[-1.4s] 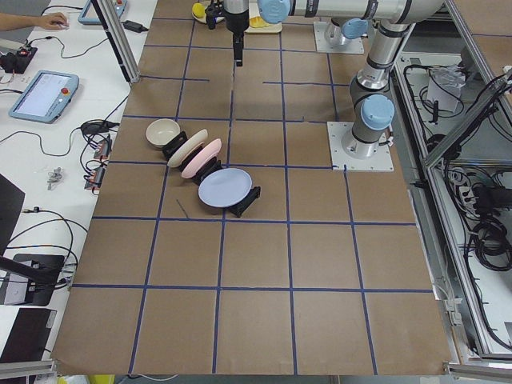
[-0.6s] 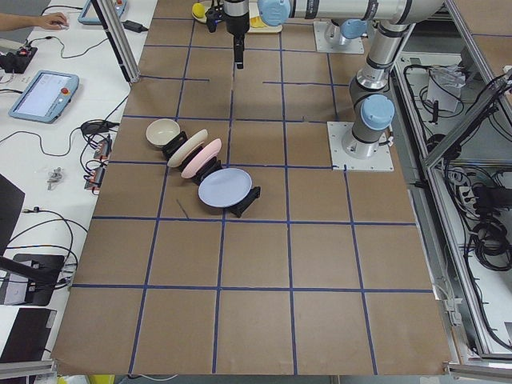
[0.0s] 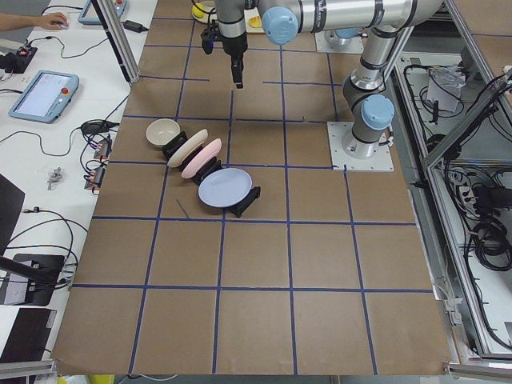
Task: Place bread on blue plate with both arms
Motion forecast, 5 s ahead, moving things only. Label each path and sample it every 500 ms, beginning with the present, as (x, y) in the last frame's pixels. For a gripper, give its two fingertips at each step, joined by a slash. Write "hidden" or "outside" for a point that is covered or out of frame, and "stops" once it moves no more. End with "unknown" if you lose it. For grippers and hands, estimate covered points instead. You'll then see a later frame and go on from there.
blue plate: (225, 187) (225, 187) (225, 187) (225, 187) (225, 187) (225, 187) (225, 187) (230, 176) (242, 152) (253, 128) (253, 107)
left gripper: (239, 88)/(238, 84) (233, 133)/(233, 129) (226, 178)/(227, 173) (218, 216)/(220, 211) (204, 220)/(207, 212) (204, 221)/(207, 211) (206, 217)/(208, 210) (212, 202)/(213, 198) (221, 175)/(223, 171) (230, 149)/(233, 145) (234, 125)/(236, 121)

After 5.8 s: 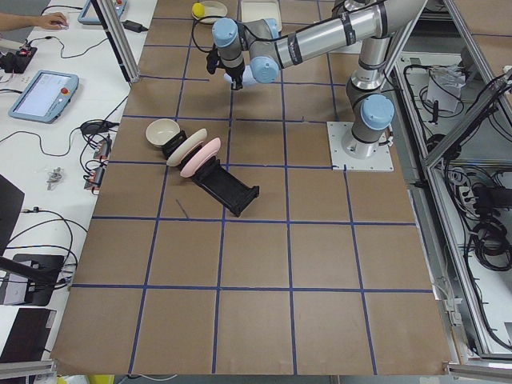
blue plate: (244, 75) (237, 75) (230, 74) stops
yellow bread: hidden hidden hidden hidden hidden (233, 57) (231, 62) (229, 68) (228, 74) stops
left gripper: (236, 88)/(238, 85) (229, 88)/(231, 85) (222, 89)/(224, 86) (222, 85)/(222, 81) (221, 81)/(220, 77) (220, 77)/(219, 72) (221, 71)/(220, 66) (223, 64)/(222, 60) (224, 57)/(224, 53) (230, 59)/(229, 55) (236, 63)/(235, 59)
right gripper: outside outside outside outside outside (230, 59)/(230, 54) (229, 65)/(229, 60) (228, 71)/(228, 65) (227, 77)/(227, 71) (213, 56)/(213, 50) (195, 28)/(195, 23)

